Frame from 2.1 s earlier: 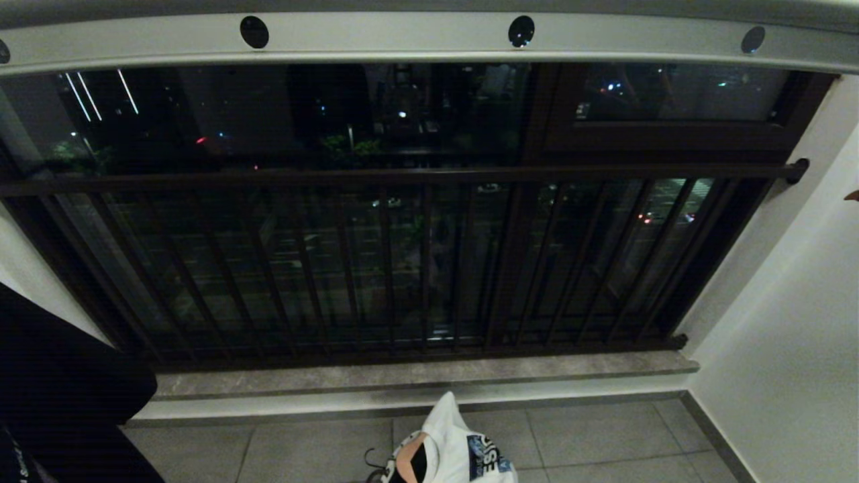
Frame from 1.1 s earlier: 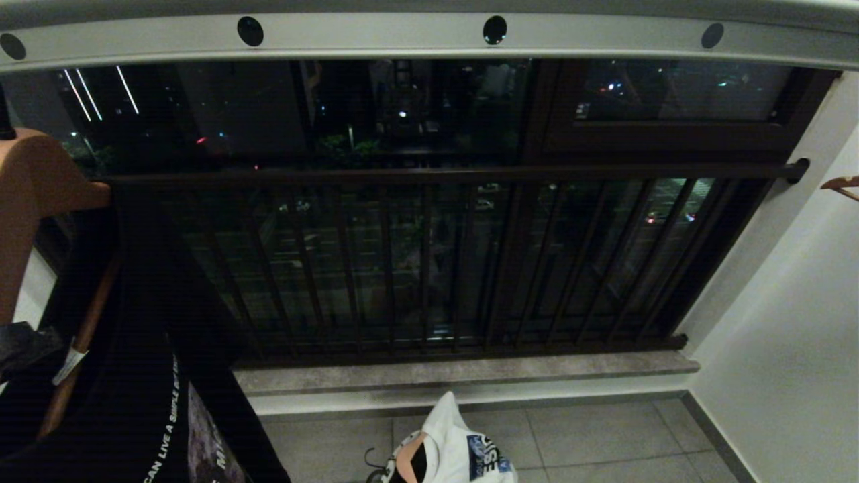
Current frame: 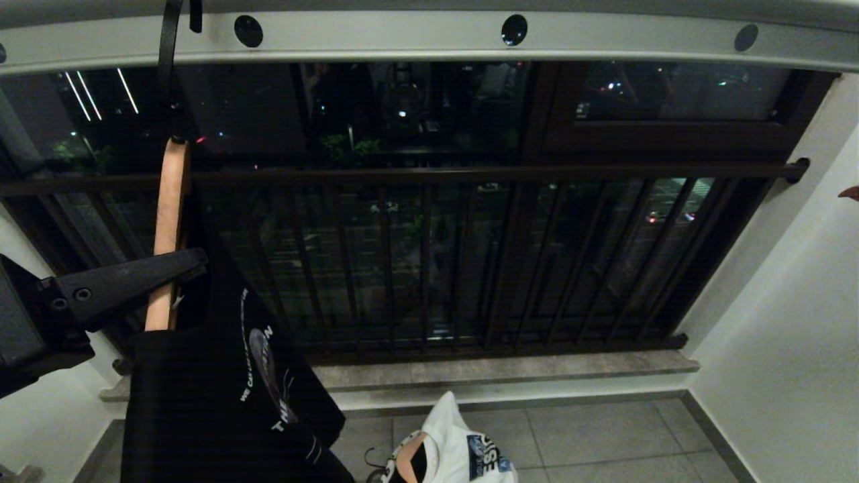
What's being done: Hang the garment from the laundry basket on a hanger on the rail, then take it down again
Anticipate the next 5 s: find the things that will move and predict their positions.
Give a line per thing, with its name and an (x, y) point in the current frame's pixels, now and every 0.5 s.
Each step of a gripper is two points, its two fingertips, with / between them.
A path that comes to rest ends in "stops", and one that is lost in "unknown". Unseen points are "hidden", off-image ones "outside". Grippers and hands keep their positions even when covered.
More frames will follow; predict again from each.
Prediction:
black T-shirt on wooden hanger: (215, 356) (229, 356) (245, 355) (268, 349) (268, 354) (277, 354) (289, 352) (348, 354) (403, 358) (402, 358) (351, 356)
robot's left gripper: (213, 260)/(214, 252) (230, 267)/(230, 261) (256, 243)/(259, 236) (261, 224)/(264, 216) (267, 230)/(271, 222) (265, 241)/(270, 234) (264, 247)/(270, 238) (249, 257)/(265, 231) (199, 294)/(203, 276) (95, 351)/(94, 351) outside

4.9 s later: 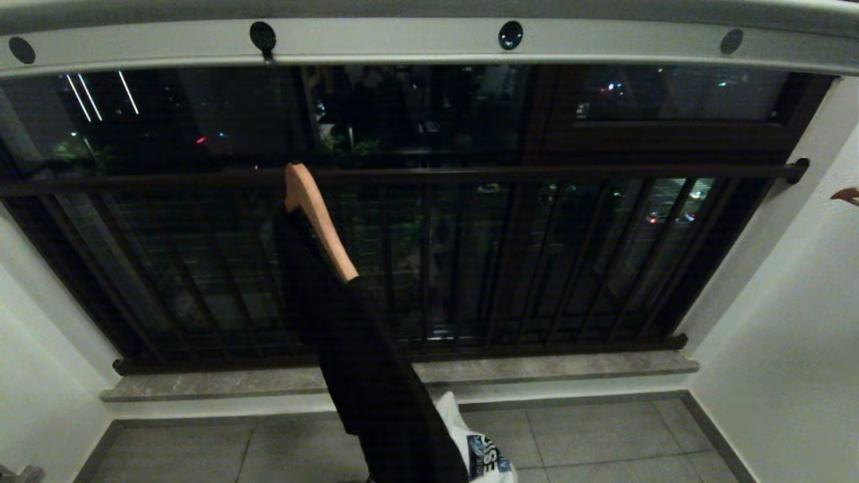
black T-shirt on wooden hanger: (369, 356) (302, 356) (285, 356) (304, 358) (327, 358) (325, 355) (281, 352) (259, 352) (277, 354) (311, 356) (318, 351)

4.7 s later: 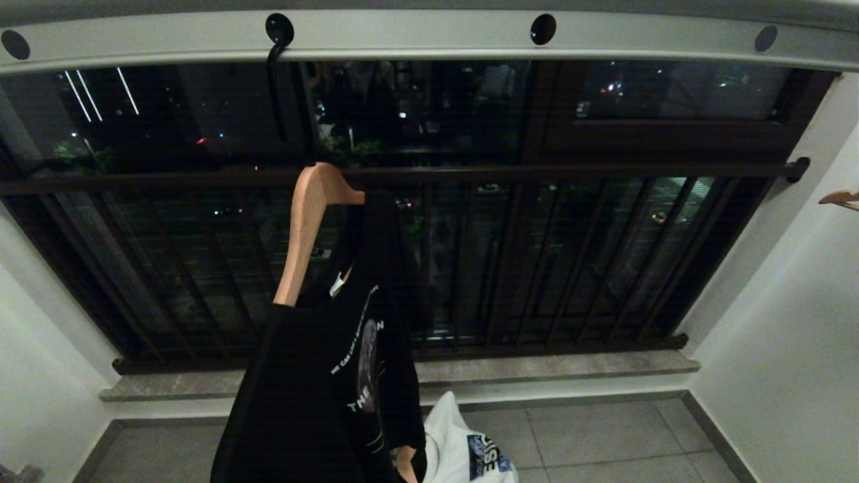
black T-shirt on wooden hanger: (329, 356) (308, 346) (282, 338) (265, 331) (273, 324) (282, 317) (274, 299) (234, 271) (198, 241) (184, 221) (188, 211)
white T-shirt on wooden hanger: (454, 459) (455, 457) (456, 455) (457, 453) (458, 450) (459, 448) (460, 444) (461, 440) (464, 435) (468, 427) (472, 418)

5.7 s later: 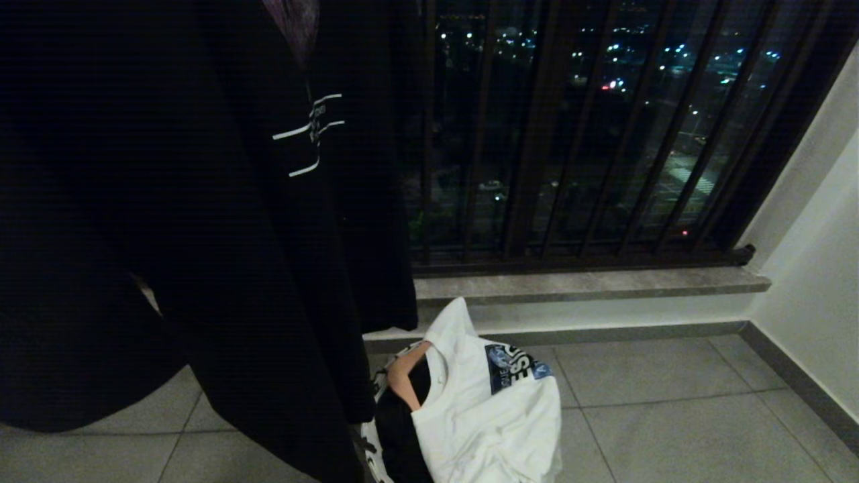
black T-shirt on wooden hanger: (208, 201) (202, 189) (190, 176) (185, 175) (189, 190) (194, 202) (181, 211) (169, 221) (159, 221) (150, 221) (163, 222)
white T-shirt on wooden hanger: (479, 405) (480, 403) (481, 402) (481, 402) (481, 402) (483, 395) (488, 384) (492, 374) (495, 369) stops

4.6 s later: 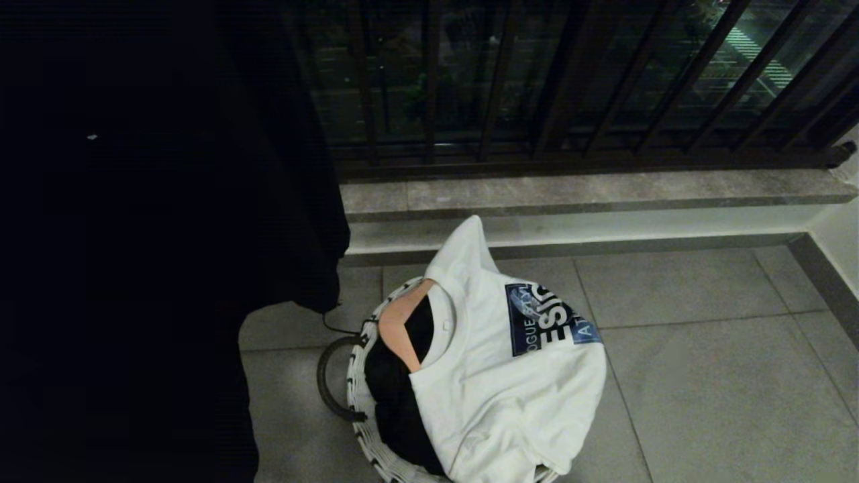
black T-shirt on wooden hanger: (148, 221) (166, 223) (181, 228) (169, 228) (154, 225) (146, 223) (155, 226) (170, 230) (172, 229) (160, 222) (147, 225)
robot's right gripper: outside outside outside (842, 459)/(843, 458) (674, 390)/(675, 389) (535, 375)/(536, 374) (457, 382)/(457, 381) (426, 371)/(427, 370) (397, 369)/(418, 346) (382, 366)/(416, 330) (383, 362)/(420, 324)

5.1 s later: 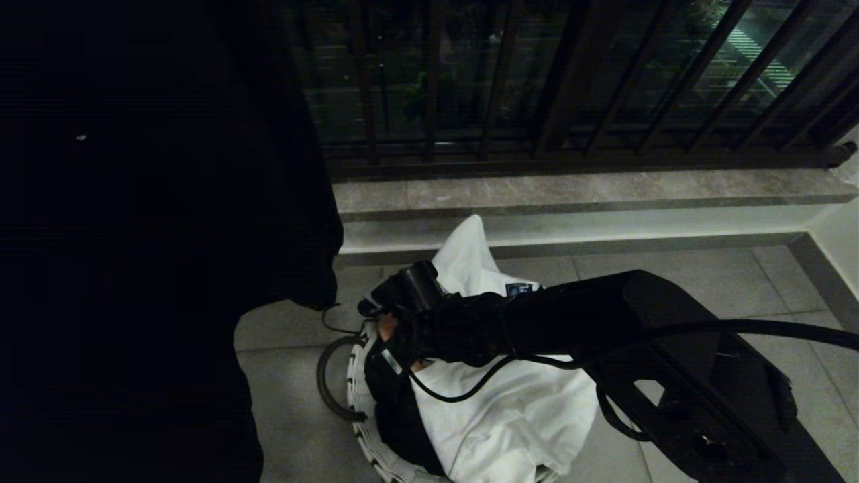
black T-shirt on wooden hanger: (145, 225) (156, 223) (168, 221) (172, 228) (173, 224) (191, 221) (247, 221) (289, 221) (259, 230) (215, 240) (195, 235)
white T-shirt on wooden hanger: (498, 364) (499, 364) (501, 364) (506, 358) (513, 347) (530, 325) (582, 294) (631, 302) (607, 345) (572, 378) (557, 392)
robot's right gripper: (383, 362)/(421, 324) (391, 355)/(415, 331) (397, 354)/(414, 337) (401, 347)/(421, 330) (404, 331)/(428, 314) (427, 287)/(457, 269) (514, 241)/(547, 222) (580, 259)/(611, 239) (552, 321)/(582, 299) (504, 383)/(531, 362) (490, 426)/(514, 405)

